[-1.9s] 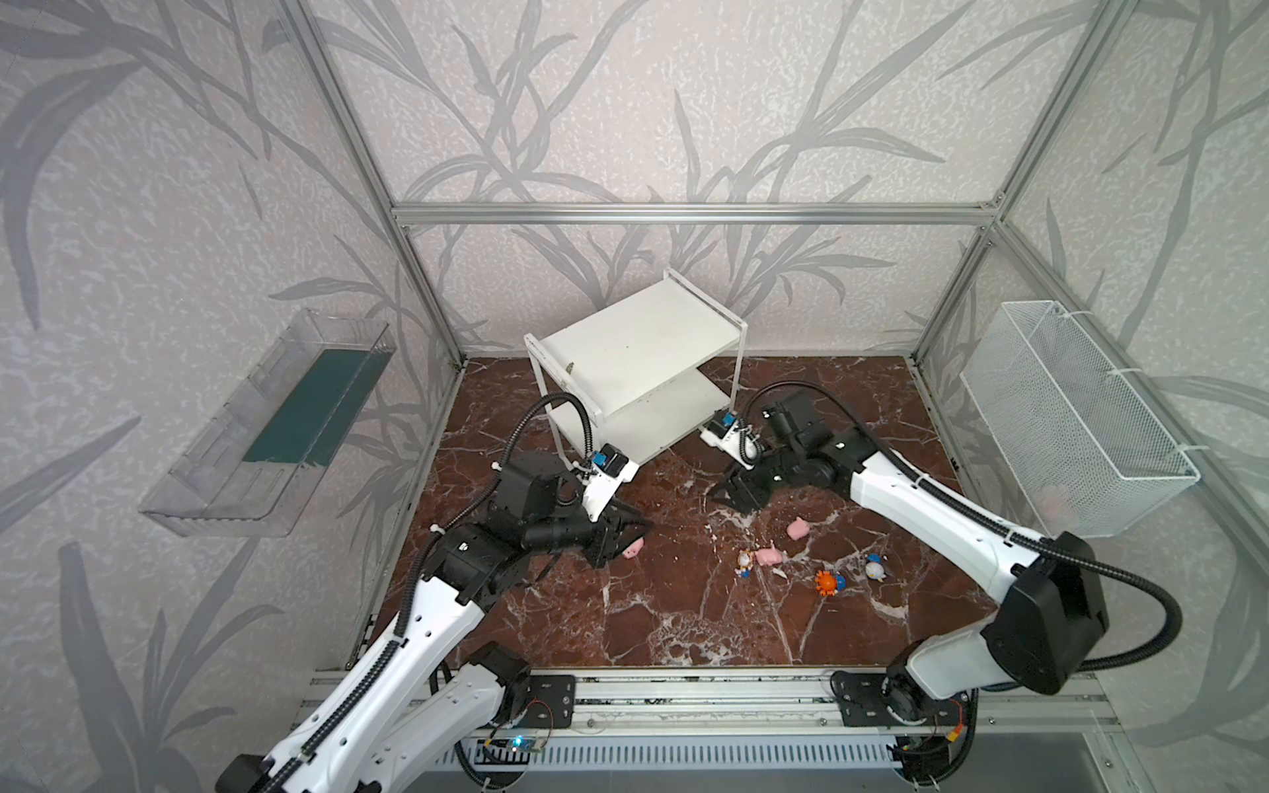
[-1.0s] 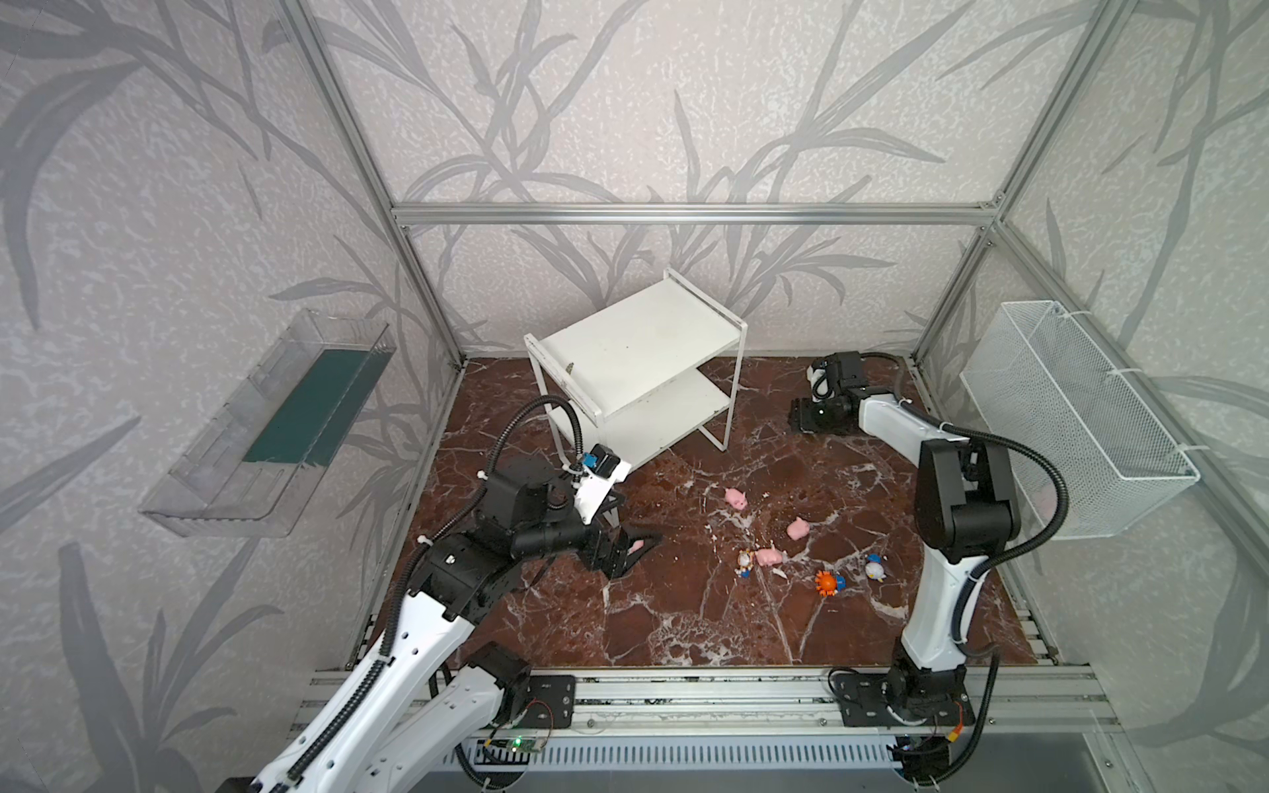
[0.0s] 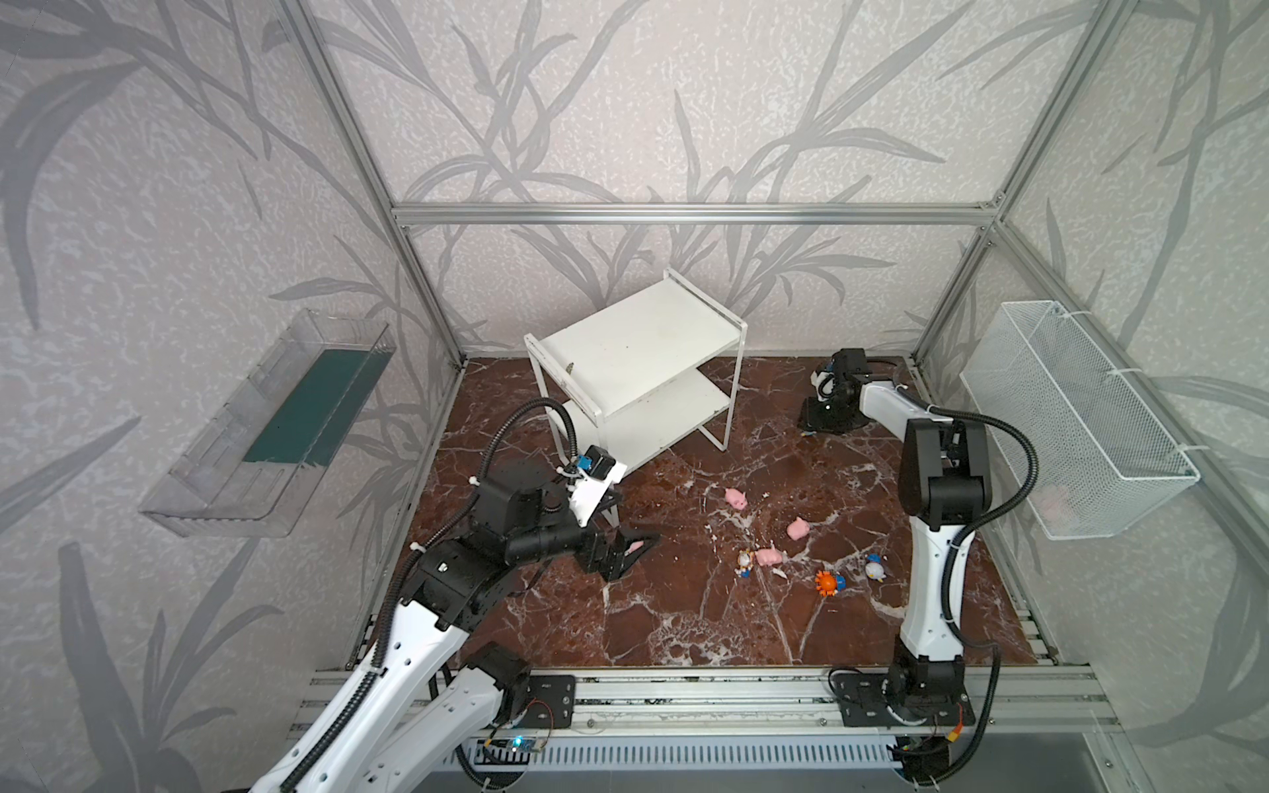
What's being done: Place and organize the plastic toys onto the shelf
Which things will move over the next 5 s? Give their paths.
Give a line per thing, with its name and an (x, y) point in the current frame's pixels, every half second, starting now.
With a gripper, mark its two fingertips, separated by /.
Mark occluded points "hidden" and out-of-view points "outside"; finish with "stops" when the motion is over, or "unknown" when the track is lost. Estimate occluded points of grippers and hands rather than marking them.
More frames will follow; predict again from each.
teal-haired figurine: hidden hidden hidden hidden hidden hidden (686, 577) (682, 569) (681, 570) (679, 567) (674, 553)
robot's right gripper: (797, 424)/(812, 427) (789, 436)/(799, 436) (762, 474)/(771, 468) (720, 544)/(726, 531) (692, 581)/(700, 558) (697, 591)/(718, 556) (697, 608)/(718, 572) (700, 566)/(726, 542) (698, 560)/(723, 534) (692, 580)/(715, 554) (683, 532)/(709, 511)

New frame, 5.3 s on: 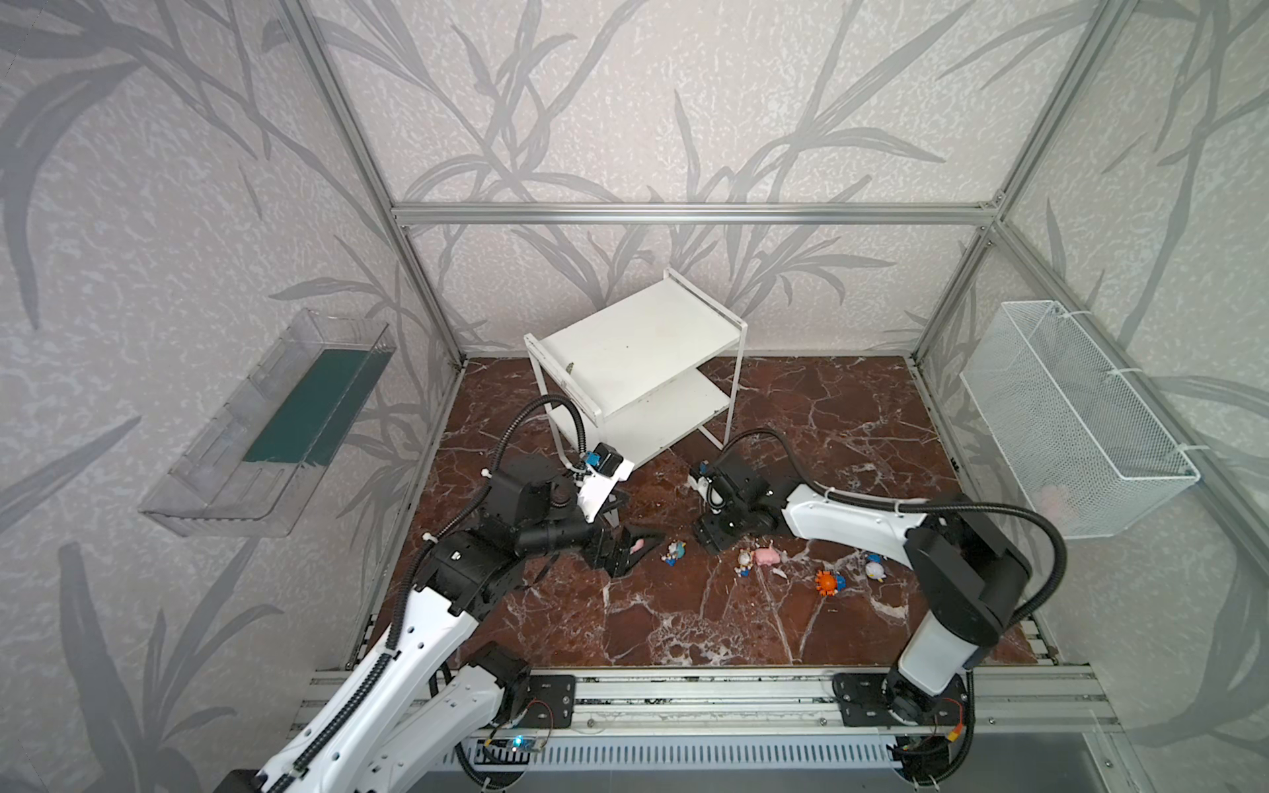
robot's right gripper: (696, 536)/(724, 519) (684, 541)/(707, 538) (657, 553)/(678, 552) (652, 555)/(670, 551) (657, 561)/(667, 557) (660, 560)/(668, 557) (675, 542)/(682, 536) (664, 565)/(678, 543) (647, 574)/(657, 550) (650, 573)/(654, 560) (665, 555)/(671, 544)

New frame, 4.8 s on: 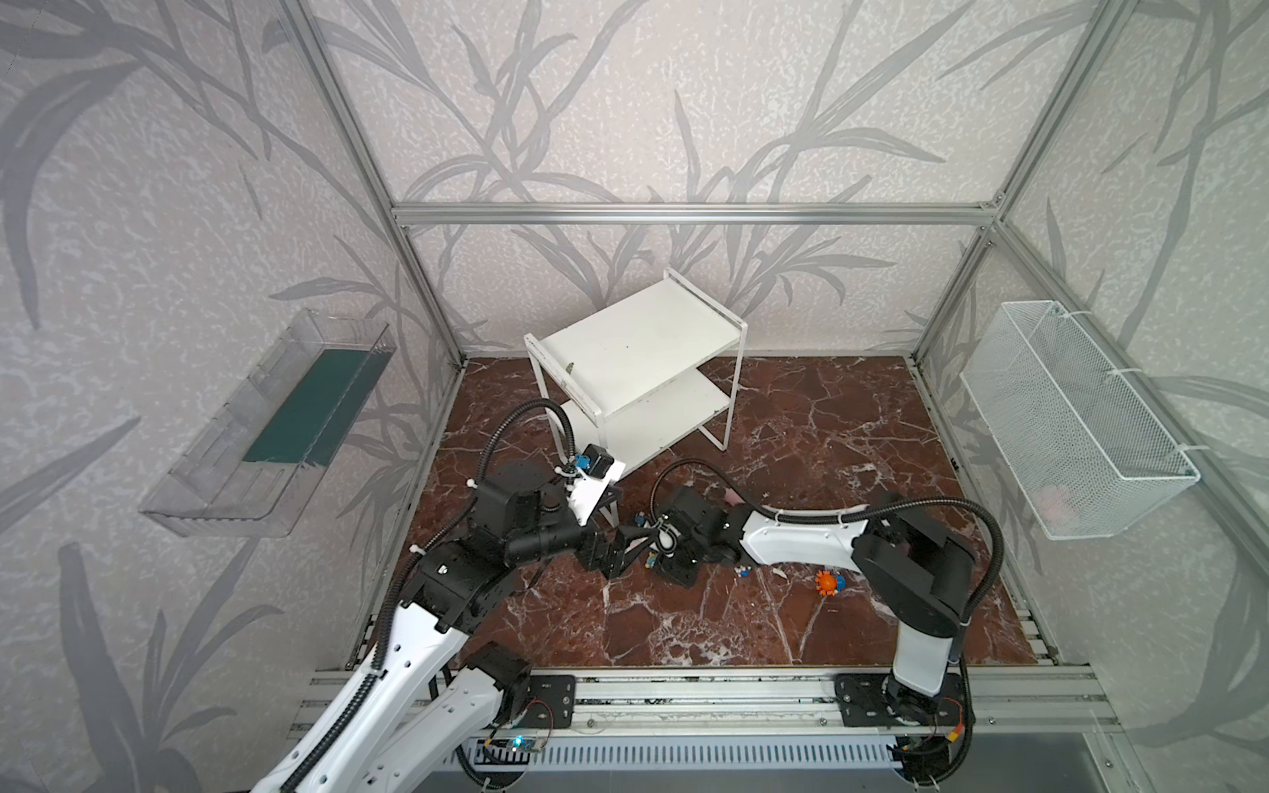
teal-haired figurine: (658, 559) (658, 500) (636, 448) (623, 442) (617, 445) (618, 451) stops
robot's left gripper: (626, 493)/(658, 534) (625, 492)/(656, 533) (620, 491)/(654, 531) (570, 485)/(618, 509) (555, 484)/(607, 506) (555, 483)/(607, 504) (556, 481)/(608, 503) (556, 481)/(608, 503) (556, 481)/(608, 502) (558, 481)/(609, 503) (579, 489)/(626, 512)
robot's right gripper: (655, 570)/(659, 558) (654, 506)/(660, 495) (625, 446)/(629, 437) (615, 443)/(619, 433) (608, 452)/(613, 441) (608, 464)/(613, 452) (608, 467)/(616, 452) (609, 467)/(619, 449) (615, 473)/(630, 447) (653, 499)/(671, 472) (725, 559)/(749, 547)

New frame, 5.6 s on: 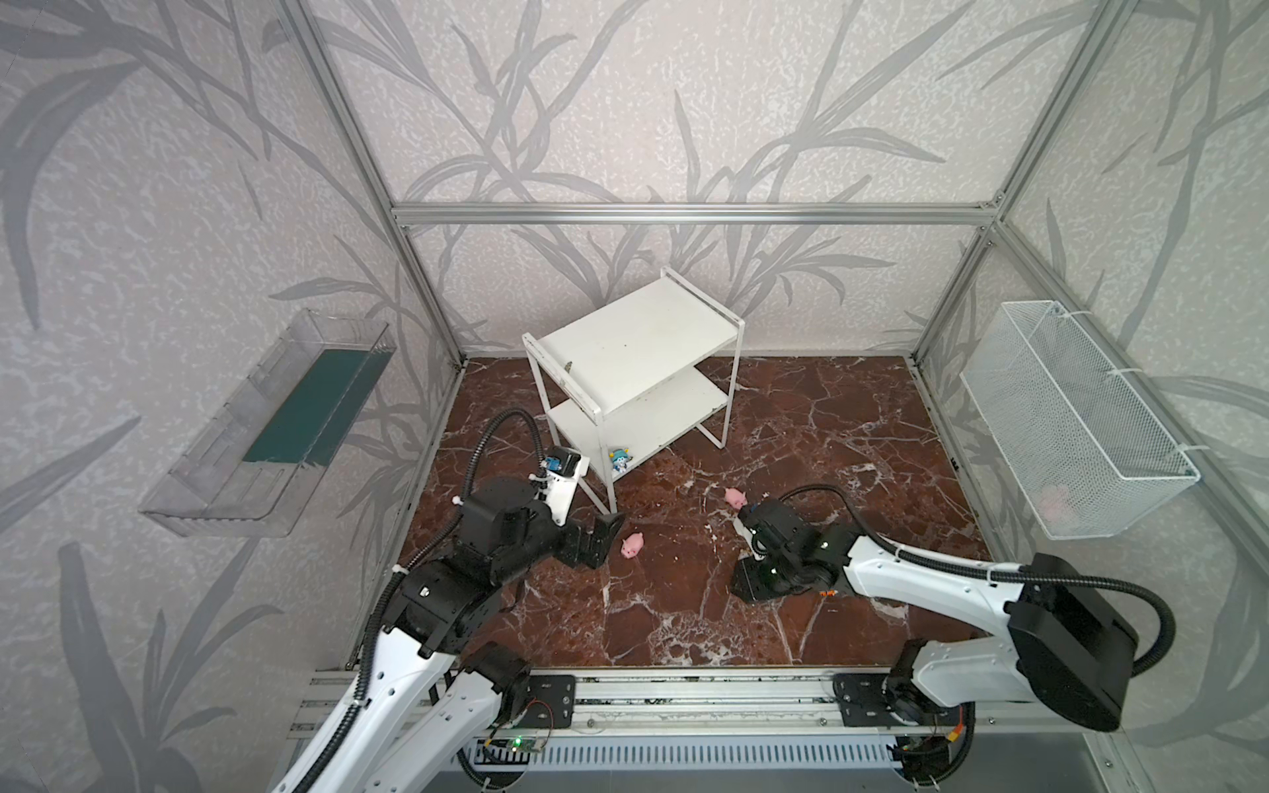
brown-haired figurine: hidden hidden hidden hidden (708, 531) (696, 513) (675, 482) (655, 451) (645, 439) stops
robot's left gripper: (579, 489)/(625, 516) (626, 510)/(659, 543) (628, 512)/(661, 548) (624, 510)/(658, 546) (624, 509)/(658, 545) (607, 502)/(647, 534) (568, 485)/(618, 511) stops
robot's right gripper: (731, 589)/(750, 585) (734, 573)/(757, 571) (730, 563)/(751, 560) (733, 558)/(744, 556) (710, 535)/(718, 530) (681, 496)/(686, 485) (656, 449)/(660, 437) (646, 442)/(650, 430) (643, 442)/(647, 431) (642, 445)/(649, 426) (651, 447)/(660, 426)

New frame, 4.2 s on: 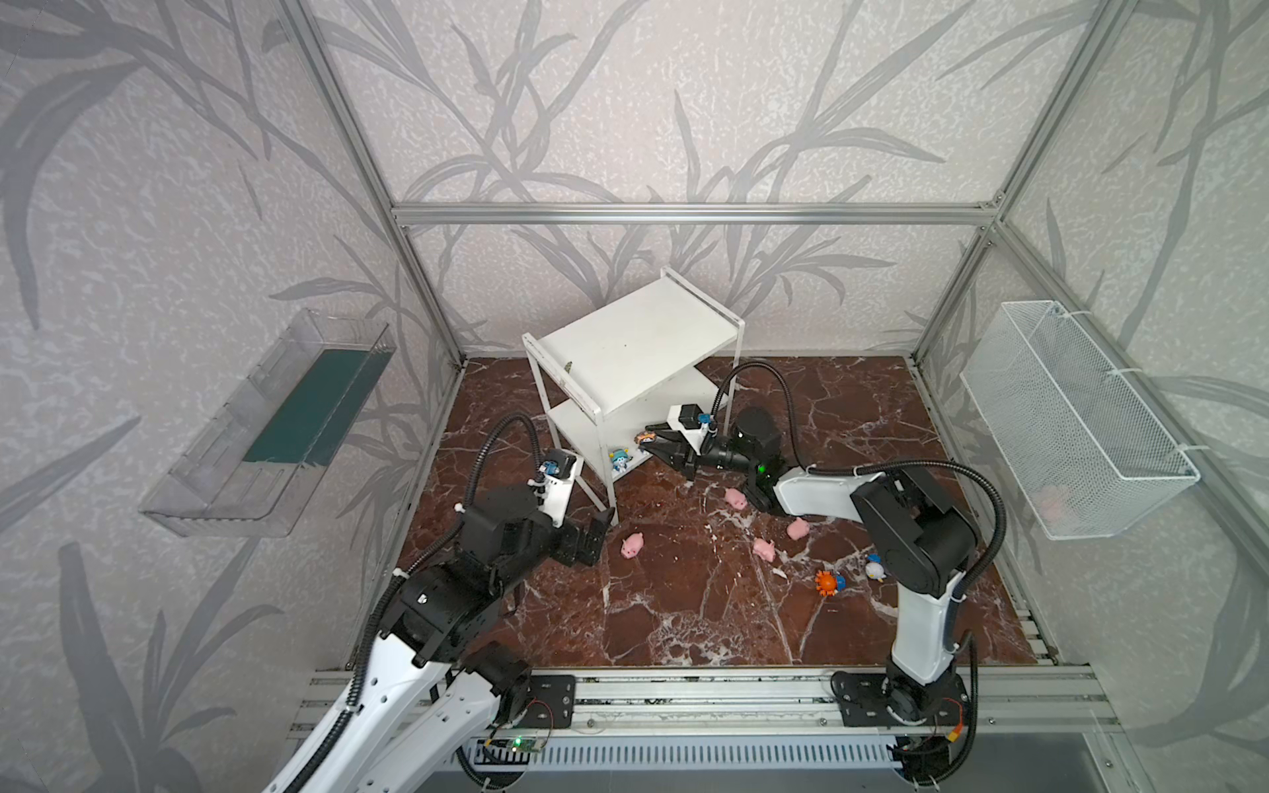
orange and blue figurine: (829, 583) (829, 583) (829, 583) (829, 583) (829, 583) (829, 583) (819, 581) (803, 576) (796, 573) (777, 587) (744, 606)
robot's right gripper: (642, 443)/(647, 430) (647, 447)/(654, 425) (654, 448)/(663, 426) (684, 471)/(706, 430) (770, 523)/(817, 511) (833, 543)/(885, 558) (803, 578)/(847, 595) (736, 583)/(768, 584) (768, 545)/(800, 549) (747, 592)/(775, 587) (733, 593)/(759, 588)

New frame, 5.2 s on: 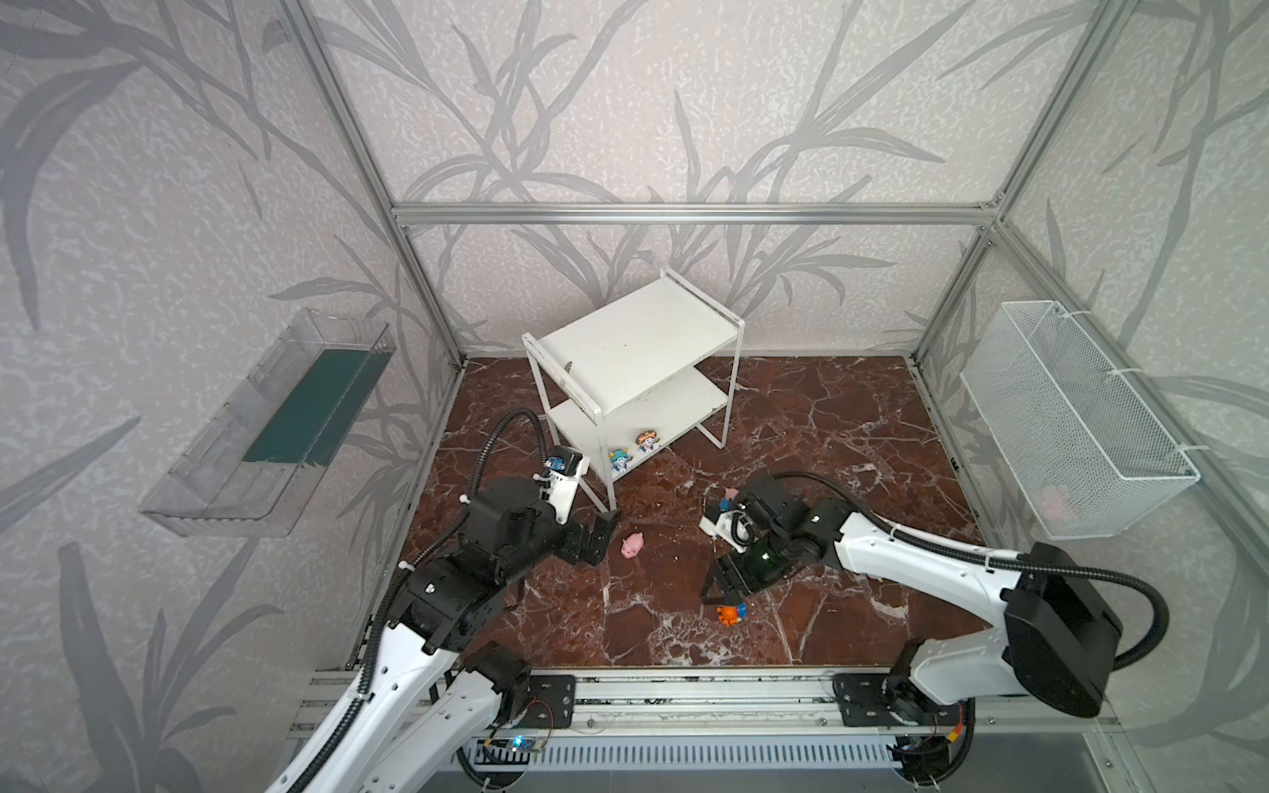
orange and blue figurine: (732, 613) (722, 617) (717, 615) (713, 616) (712, 615) hidden hidden hidden (702, 607) stops
robot's right gripper: (703, 599)/(727, 588) (717, 612)/(741, 597) (705, 624)/(729, 614) (685, 606)/(707, 593) (719, 631)/(735, 605) (714, 629)/(731, 601) (704, 621)/(717, 599) (706, 610)/(714, 597) (707, 606)/(715, 601) (696, 602)/(706, 603) (714, 607)/(736, 591)

